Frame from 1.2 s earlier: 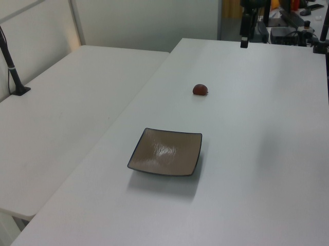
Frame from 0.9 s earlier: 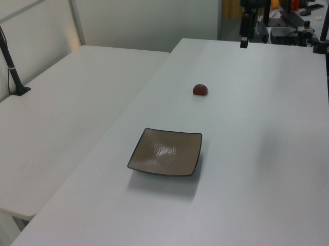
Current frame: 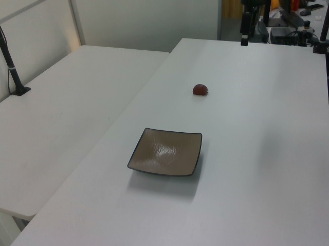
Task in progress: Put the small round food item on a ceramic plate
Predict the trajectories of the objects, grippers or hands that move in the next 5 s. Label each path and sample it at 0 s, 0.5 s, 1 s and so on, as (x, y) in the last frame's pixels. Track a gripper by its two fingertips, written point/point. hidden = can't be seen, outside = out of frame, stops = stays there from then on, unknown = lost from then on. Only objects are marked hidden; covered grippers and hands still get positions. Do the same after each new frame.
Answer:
small reddish-brown round food: (200, 90) (200, 90) (200, 90) (200, 90) (200, 90) (200, 90) (200, 90) (199, 89) (200, 71) (213, 46) (213, 53)
gripper: (249, 37)/(243, 46) (248, 40)/(243, 48) (229, 40)/(221, 48) (213, 44)/(203, 52) (205, 63)/(196, 72) (204, 79)/(196, 89) (203, 85)/(195, 95) (199, 89)/(196, 94) (199, 70)/(196, 74) (212, 47)/(209, 51) (211, 54)/(208, 58)

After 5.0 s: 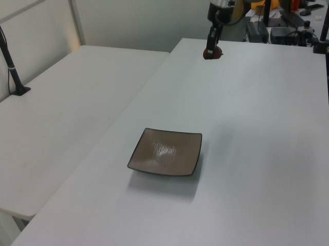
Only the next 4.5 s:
small reddish-brown round food: (213, 53) (193, 79) (175, 111) (166, 138) (166, 153) (165, 156) stops
gripper: (211, 54)/(208, 59) (193, 78)/(190, 82) (173, 110)/(170, 115) (164, 135)/(161, 141) (162, 152)/(159, 158) (164, 149)/(158, 162) (159, 124)/(151, 138) (197, 58)/(184, 66) (246, 24)/(232, 31) (252, 32)/(243, 39)

